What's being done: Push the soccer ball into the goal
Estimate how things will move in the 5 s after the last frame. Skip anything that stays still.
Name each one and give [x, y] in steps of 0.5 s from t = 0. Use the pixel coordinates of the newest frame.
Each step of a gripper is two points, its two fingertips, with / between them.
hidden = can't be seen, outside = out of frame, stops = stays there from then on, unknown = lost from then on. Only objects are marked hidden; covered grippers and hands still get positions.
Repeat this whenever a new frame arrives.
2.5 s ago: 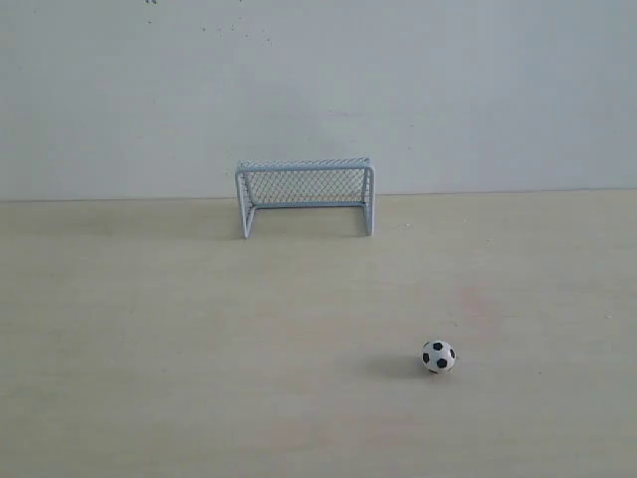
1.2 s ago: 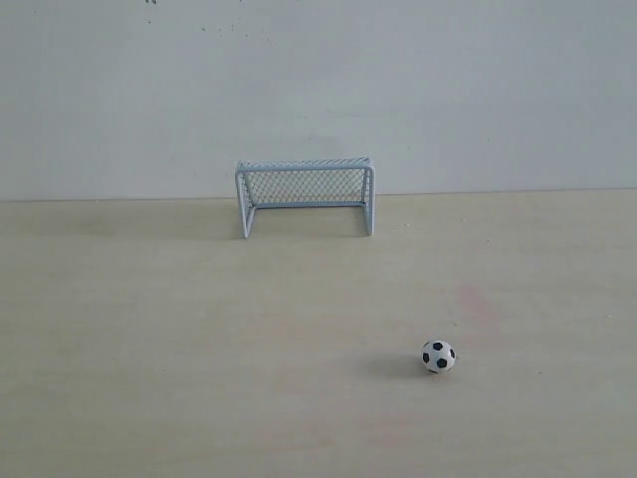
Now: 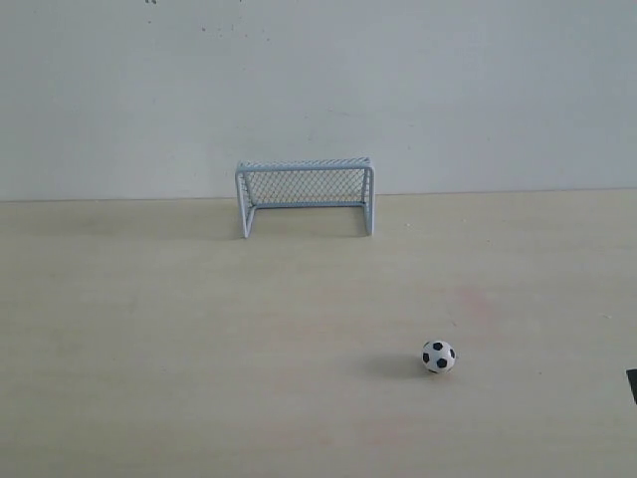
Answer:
robot's right gripper: outside outside outside outside outside outside [633, 238]/[633, 238] [606, 250]/[605, 249] [556, 309]/[556, 309] [553, 361]/[553, 361] [501, 399]/[501, 398]

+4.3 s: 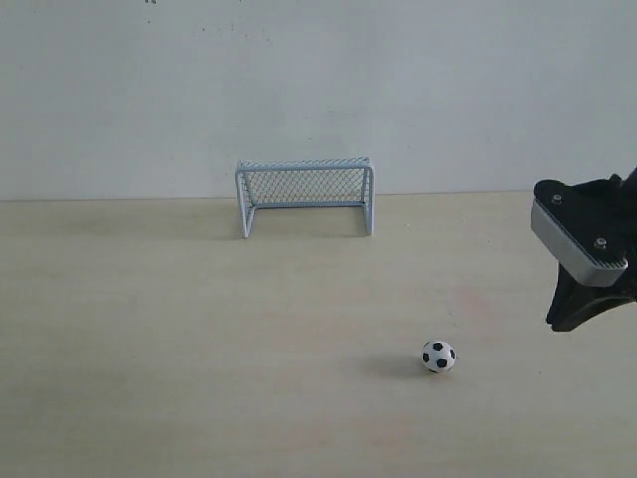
black and white soccer ball: [439, 356] [439, 356] [439, 356] [439, 356] [439, 356] [439, 356] [375, 305] [259, 237] [205, 310] hidden hidden
robot's right gripper: [555, 325]/[555, 325] [507, 383]/[506, 383] [492, 376]/[492, 376] [490, 396]/[490, 396] [459, 370]/[459, 370] [488, 407]/[488, 407] [405, 319]/[405, 319] [415, 290]/[415, 290] outside outside outside

